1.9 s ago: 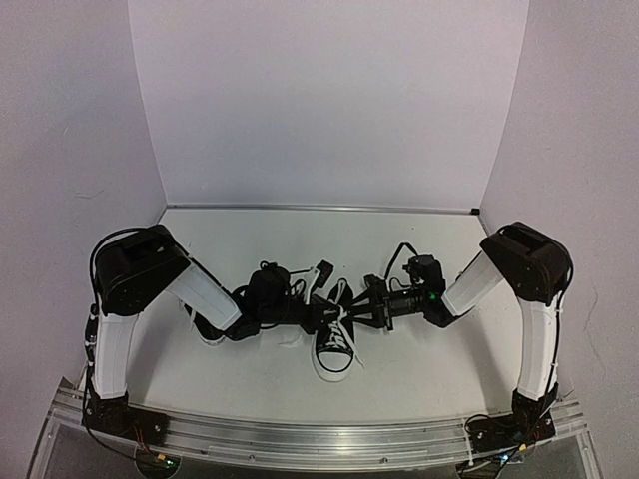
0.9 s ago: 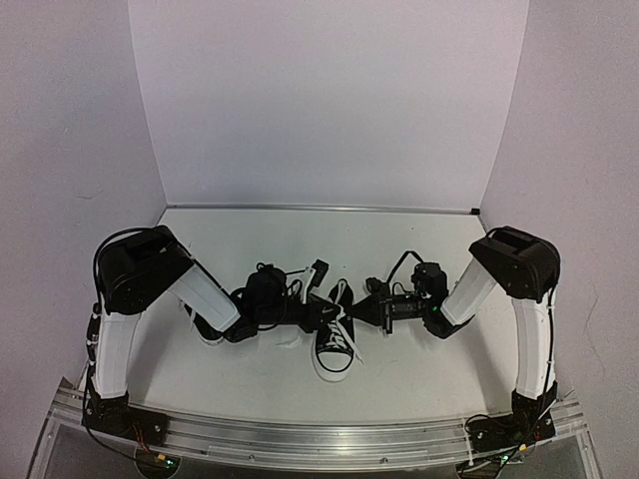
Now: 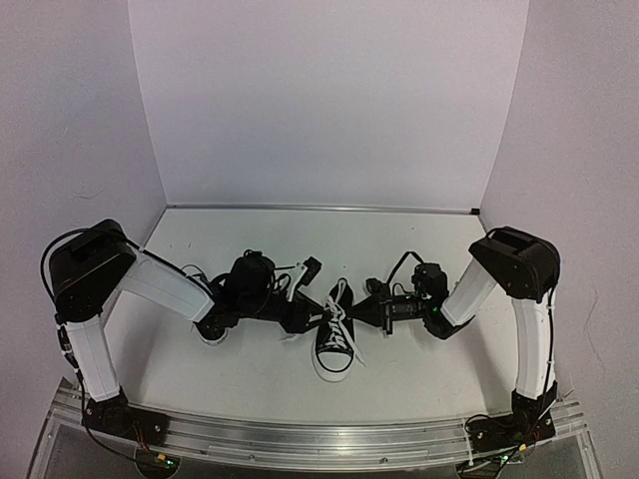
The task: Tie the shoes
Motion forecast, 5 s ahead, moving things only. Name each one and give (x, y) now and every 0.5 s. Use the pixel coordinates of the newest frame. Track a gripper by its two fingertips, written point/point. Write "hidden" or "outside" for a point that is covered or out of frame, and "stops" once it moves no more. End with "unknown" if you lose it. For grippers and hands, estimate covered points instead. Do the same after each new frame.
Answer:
left gripper: (330, 311)/(329, 318) (335, 303)/(332, 310) (337, 298)/(333, 304) (336, 298)/(332, 303) (338, 309)/(336, 311) (348, 328)/(346, 331) (357, 339)/(355, 342) (365, 347)/(363, 350) (353, 329)/(350, 334) (325, 299)/(321, 305) (312, 294)/(309, 298)
right gripper: (348, 310)/(349, 314) (347, 310)/(348, 314) (346, 311)/(347, 315) (346, 312)/(347, 316) (339, 306)/(340, 310) (327, 294)/(329, 298) (322, 299)/(324, 303) (317, 300)/(319, 304) (312, 301)/(314, 305) (307, 302)/(310, 306) (311, 297)/(315, 301)

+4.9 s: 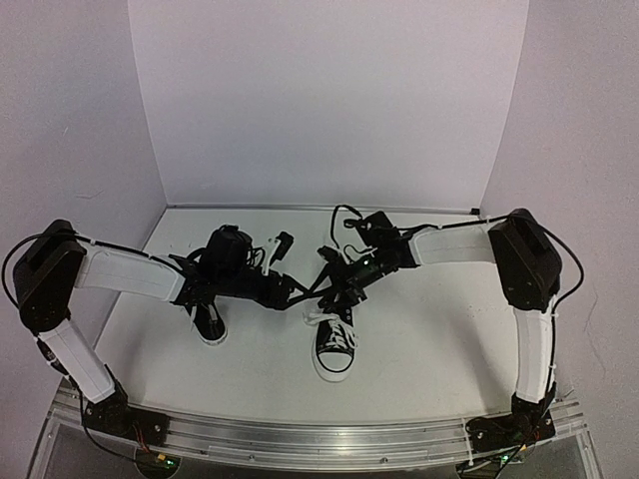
left gripper: (310, 292)/(308, 296) (316, 297)/(313, 301) (321, 302)/(319, 306) (324, 305)/(322, 309) (323, 305)/(321, 309) (321, 306)/(319, 310) (319, 307)/(317, 311) (321, 306)/(319, 310) stops
right gripper: (307, 293)/(310, 297) (324, 306)/(329, 311) (341, 319)/(348, 324) (352, 327)/(359, 334) (349, 326)/(355, 334) (352, 336)/(354, 339) (360, 342)/(362, 346) (363, 345)/(372, 350) (355, 339)/(367, 345) (347, 339)/(357, 346) (343, 342)/(350, 348)

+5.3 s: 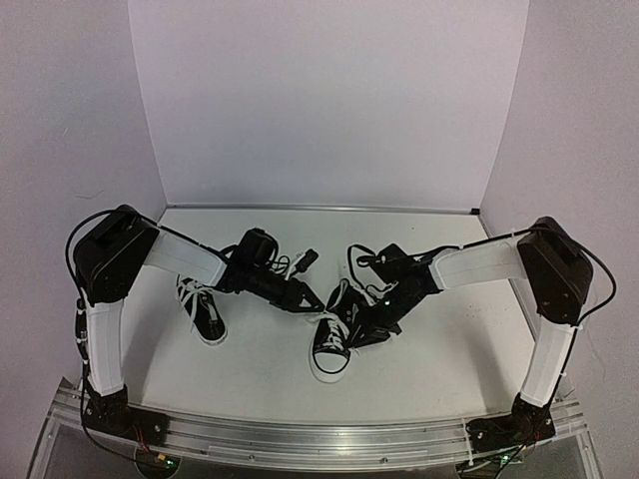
black sneaker with white toe cap: (333, 333) (333, 333) (333, 333) (333, 333) (333, 333) (333, 333) (333, 333) (329, 334) (294, 301) (288, 328) (289, 337)
white shoelace: (330, 327) (330, 326) (332, 326) (332, 326) (332, 326) (333, 326) (333, 328) (329, 328) (273, 299) (281, 317) (283, 324)
left gripper: (326, 306)/(323, 312) (323, 306)/(323, 309) (316, 301)/(315, 304) (312, 302)/(310, 305) (321, 283)/(318, 289) (331, 287)/(327, 294) (348, 305)/(342, 316) (344, 312)/(339, 317) (291, 288)/(286, 291) (274, 267)/(250, 277) (261, 235)/(245, 251)
right gripper: (345, 344)/(348, 348) (348, 345)/(350, 349) (356, 348)/(358, 351) (358, 346)/(360, 349) (350, 299)/(356, 306) (356, 271)/(362, 276) (375, 269)/(392, 276) (379, 268)/(399, 276) (376, 267)/(394, 276) (348, 287)/(366, 291) (299, 323)/(311, 324)

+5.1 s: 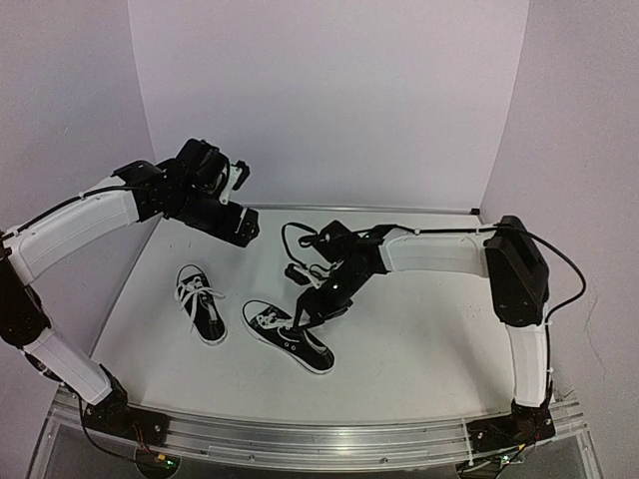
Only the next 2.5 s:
black sneaker with white toe cap: (289, 337) (279, 334) (245, 293) stops
white shoelace: (283, 324) (270, 318) (238, 277) (244, 286) stops
left gripper: (259, 231)/(246, 246) (239, 217)/(229, 232) (235, 210)/(225, 226) (248, 207)/(239, 220) (268, 206)/(261, 214) (280, 205)/(274, 211)
right gripper: (293, 328)/(303, 328) (280, 326)/(286, 327) (246, 287)/(251, 291) (272, 265)/(277, 268) (306, 221)/(309, 225) (323, 198)/(326, 202)

